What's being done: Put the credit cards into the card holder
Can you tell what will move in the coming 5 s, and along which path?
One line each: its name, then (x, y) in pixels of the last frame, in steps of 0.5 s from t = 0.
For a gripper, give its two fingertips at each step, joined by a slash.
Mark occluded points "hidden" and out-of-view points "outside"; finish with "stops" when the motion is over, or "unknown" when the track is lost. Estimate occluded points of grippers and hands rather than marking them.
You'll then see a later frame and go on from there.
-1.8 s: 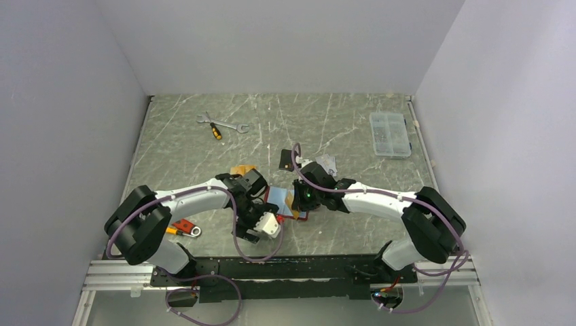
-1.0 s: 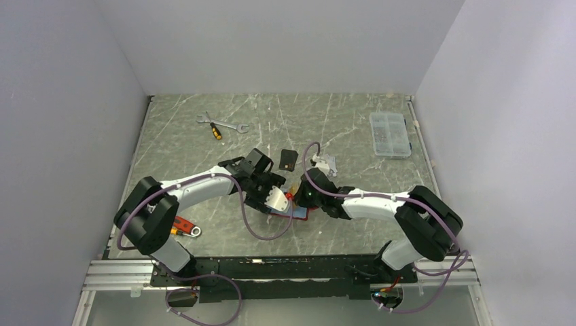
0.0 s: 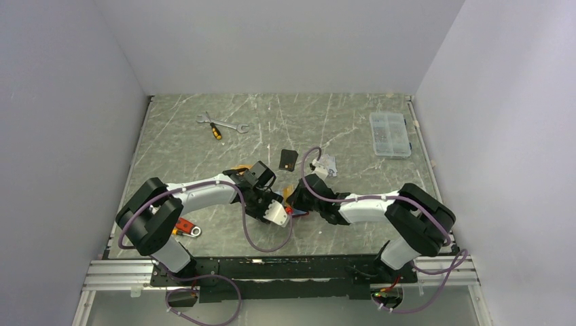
gold credit card: (289, 194) (288, 195) (287, 196) (289, 199) (287, 200) (286, 201) (284, 201) (281, 201) (281, 203) (283, 213) (283, 212)
robot's left gripper: (269, 204)/(262, 215) (268, 204)/(262, 215) (268, 205)/(262, 215) (267, 206)/(263, 215) (267, 208)/(263, 216) (266, 210)/(262, 216) (266, 211)/(262, 217) (265, 211)/(262, 217) (265, 211)/(262, 216) (266, 198)/(264, 202) (267, 201)/(266, 205)

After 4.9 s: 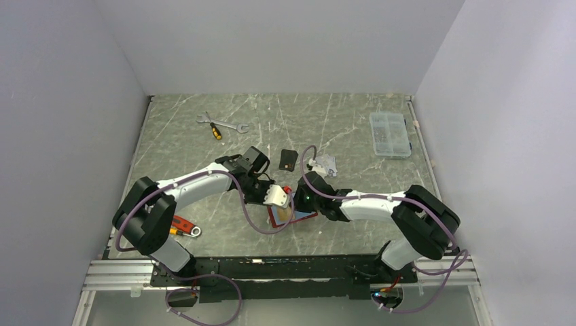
robot's left gripper: (267, 201)/(265, 205) (267, 203)/(266, 207) (266, 205)/(265, 209) (264, 206)/(263, 210) (261, 204)/(261, 207) (262, 214)/(261, 216) (261, 213)/(261, 215) (259, 176)/(257, 199) (266, 138)/(266, 163) (235, 133)/(247, 156) (248, 131)/(261, 149)
robot's right gripper: (291, 203)/(292, 204) (294, 204)/(296, 204) (287, 209)/(287, 209) (284, 210)/(284, 210) (284, 210)/(284, 210) (283, 210)/(284, 210) (281, 211)/(282, 211) (295, 198)/(297, 198) (295, 154)/(308, 157) (288, 152)/(305, 155) (288, 153)/(304, 157)

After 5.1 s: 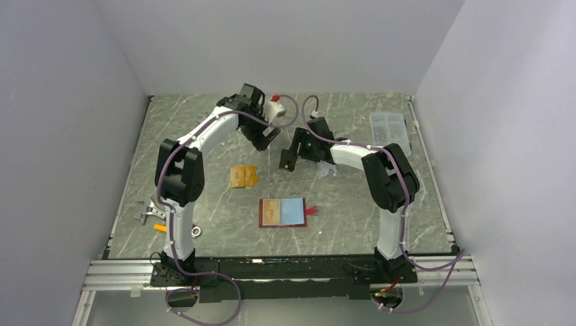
black credit card: (288, 159) (288, 159) (288, 159) (287, 159) (284, 160) (284, 160) (284, 160) (284, 160) (281, 171) stops
robot's left gripper: (252, 132)/(265, 148) (271, 153)/(279, 158) (273, 155)/(280, 160) (275, 153)/(281, 159) (275, 153)/(280, 158) (271, 154)/(277, 159) (253, 131)/(263, 136) (231, 130)/(240, 133) (231, 132)/(239, 135) (243, 154)/(252, 160) (260, 162)/(267, 171)
robot's right gripper: (289, 153)/(304, 156) (290, 150)/(299, 154) (289, 154)/(296, 158) (289, 158)/(295, 162) (287, 166)/(291, 169) (298, 146)/(303, 149) (280, 145)/(292, 146) (278, 151)/(290, 150) (278, 161)/(289, 161) (295, 159)/(309, 162) (282, 175)/(292, 180)

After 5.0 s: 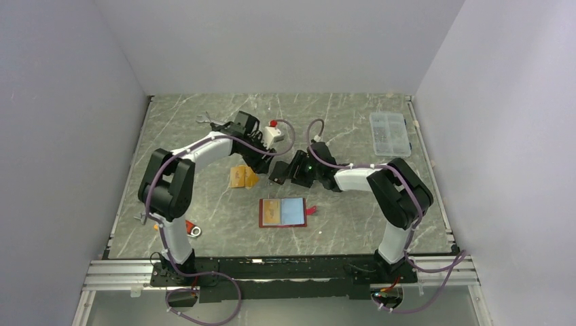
robot's left gripper: (261, 162)/(268, 172) (263, 159)/(270, 168) (267, 161)/(274, 171) (268, 161)/(275, 171) (270, 162)/(277, 172) (271, 162)/(277, 172) (271, 162)/(277, 172) (263, 155)/(272, 167) (265, 153)/(277, 163) (274, 167)/(282, 170) (276, 165)/(277, 165)
robot's right gripper: (282, 175)/(291, 180) (282, 176)/(288, 181) (284, 173)/(290, 178) (284, 172)/(289, 177) (285, 174)/(289, 179) (285, 175)/(288, 179) (281, 173)/(284, 176) (282, 173)/(282, 173) (281, 166)/(282, 166) (280, 172)/(280, 172) (280, 172)/(280, 172)

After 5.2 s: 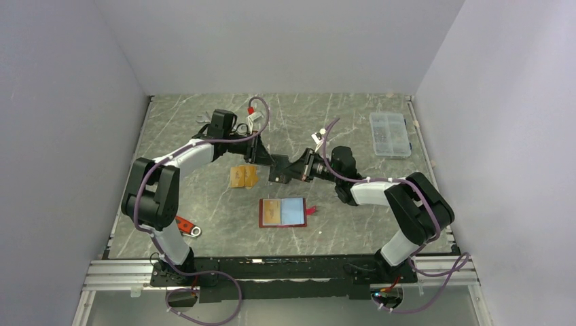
robot's left gripper: (276, 165)/(277, 165) (274, 164)/(274, 164) (274, 163)/(275, 163) (274, 162)/(275, 162) (276, 160)/(277, 159) (274, 164)/(274, 164) (274, 167)/(273, 168) (273, 174)/(273, 175) (268, 169)/(268, 169) (271, 171)/(272, 172) (264, 152)/(265, 154)
robot's right gripper: (280, 171)/(280, 171) (280, 170)/(280, 170) (280, 173)/(281, 173) (278, 170)/(278, 170) (272, 168)/(272, 168) (274, 168)/(274, 168) (278, 166)/(278, 166) (283, 161)/(283, 161) (287, 161)/(287, 161) (285, 161)/(286, 161) (283, 165)/(283, 165)

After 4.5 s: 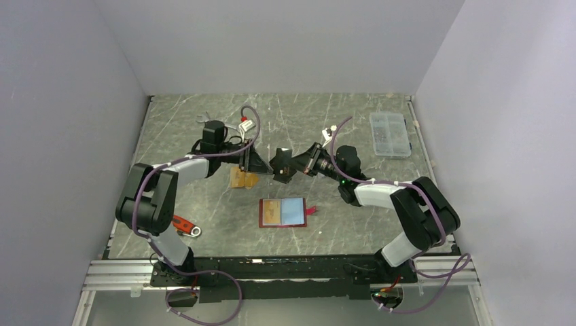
robot's left gripper: (272, 172)/(272, 173) (264, 150)/(265, 153) (272, 155)/(273, 157) (271, 155)/(274, 157) (272, 158)/(272, 159) (272, 155)/(272, 155) (278, 152)/(278, 152) stops
robot's right gripper: (285, 161)/(286, 161) (282, 166)/(282, 166) (279, 169)/(279, 169) (279, 168)/(279, 168) (277, 168)/(278, 168) (277, 165)/(277, 165) (282, 164)/(283, 165) (284, 164)/(287, 167) (291, 155)/(298, 157) (289, 158)/(293, 160) (282, 163)/(285, 165)

